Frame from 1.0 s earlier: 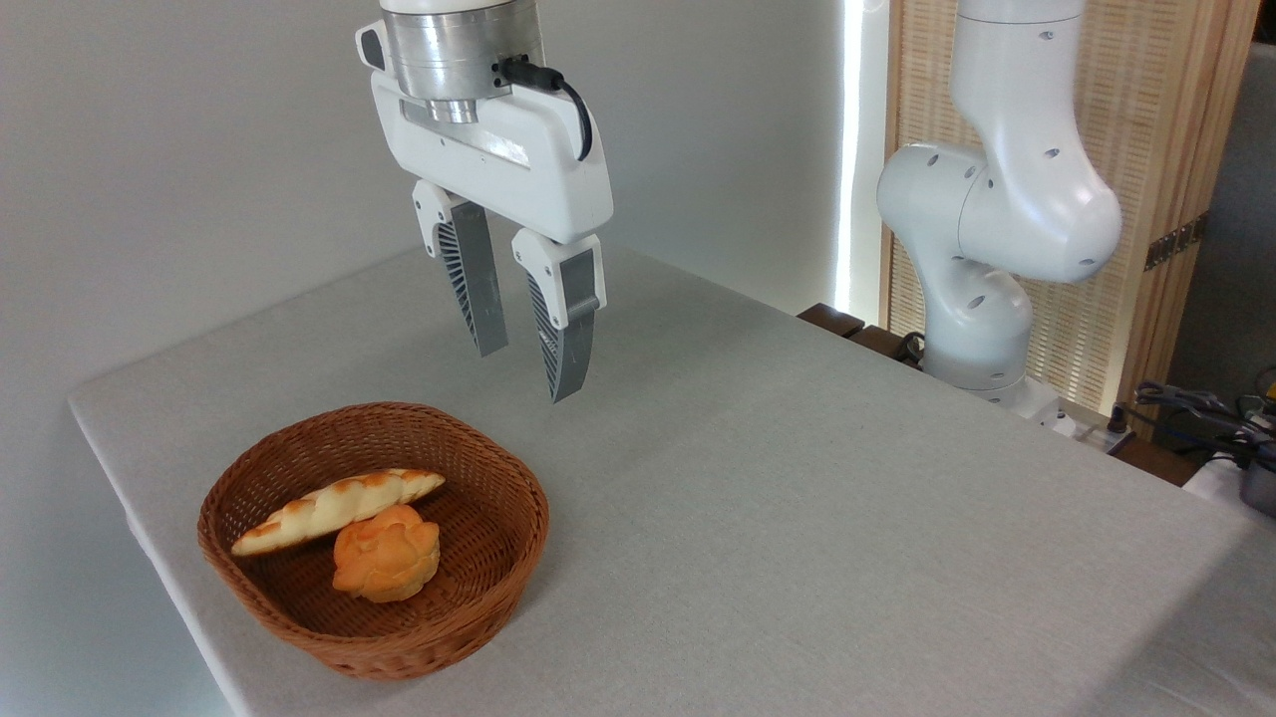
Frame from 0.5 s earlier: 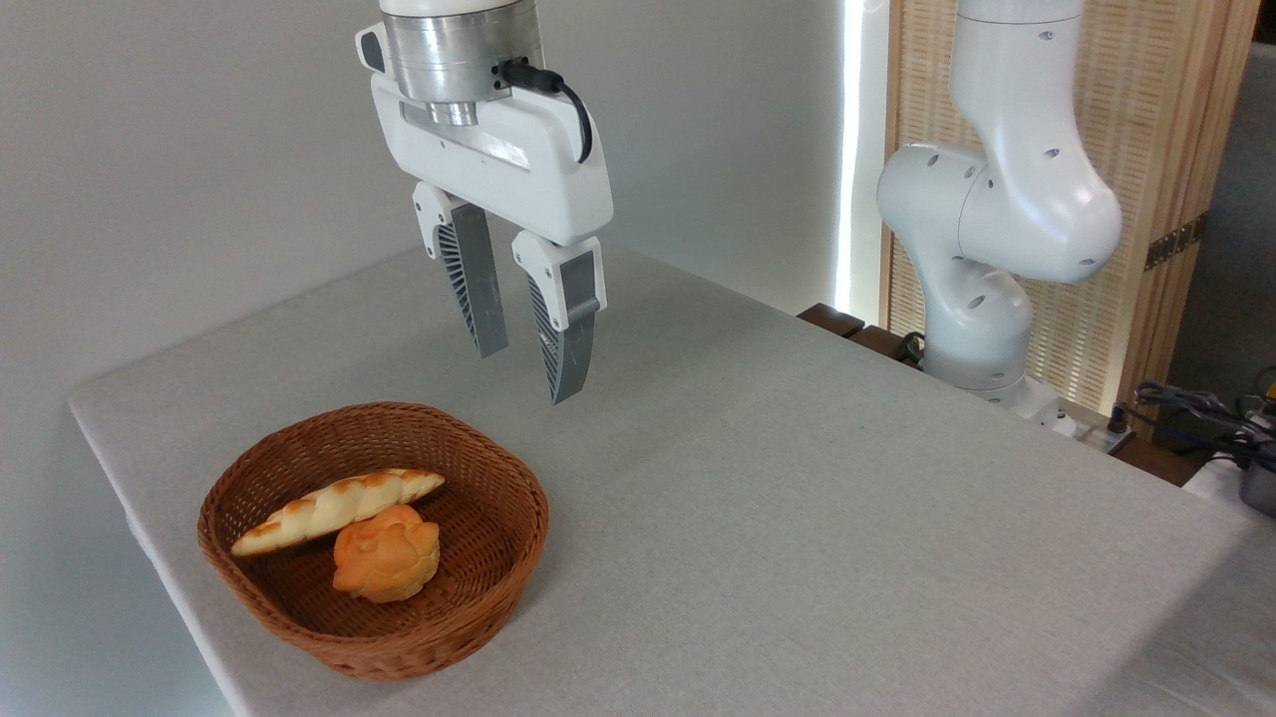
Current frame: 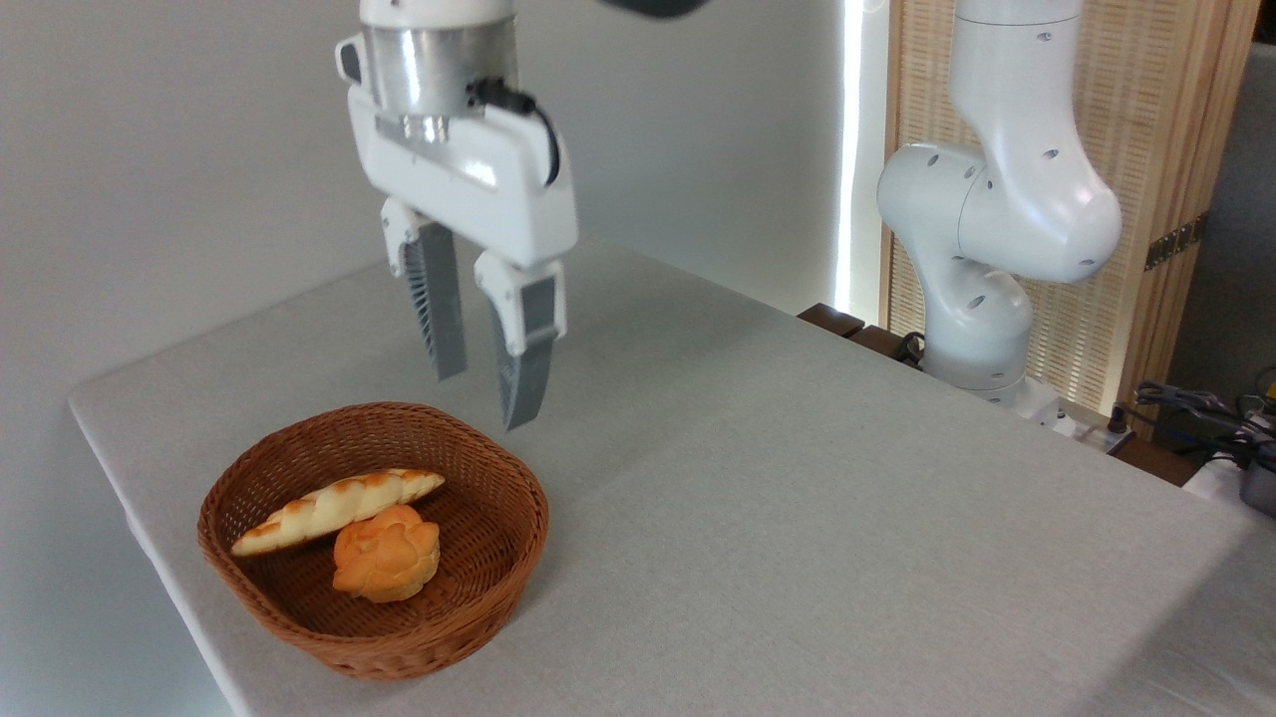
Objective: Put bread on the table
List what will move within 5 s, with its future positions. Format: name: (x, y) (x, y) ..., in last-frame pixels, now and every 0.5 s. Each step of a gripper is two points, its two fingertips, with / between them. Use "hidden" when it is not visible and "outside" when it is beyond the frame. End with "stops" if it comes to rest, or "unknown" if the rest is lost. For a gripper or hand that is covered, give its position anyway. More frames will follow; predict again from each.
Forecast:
round orange bread bun: (387, 554) (387, 554) (387, 547) (388, 541) (390, 544) (389, 544) (453, 474) (565, 437) (626, 452) (656, 482) (656, 480)
robot gripper: (451, 376)/(518, 426) (401, 465)/(449, 522) (389, 507)/(422, 566) (399, 517)/(421, 568) (403, 524)/(417, 557) (405, 528)/(413, 546) (465, 450)/(475, 465) (570, 413)/(583, 426) (620, 424)/(637, 441) (602, 410)/(644, 458) (478, 319)/(534, 370)

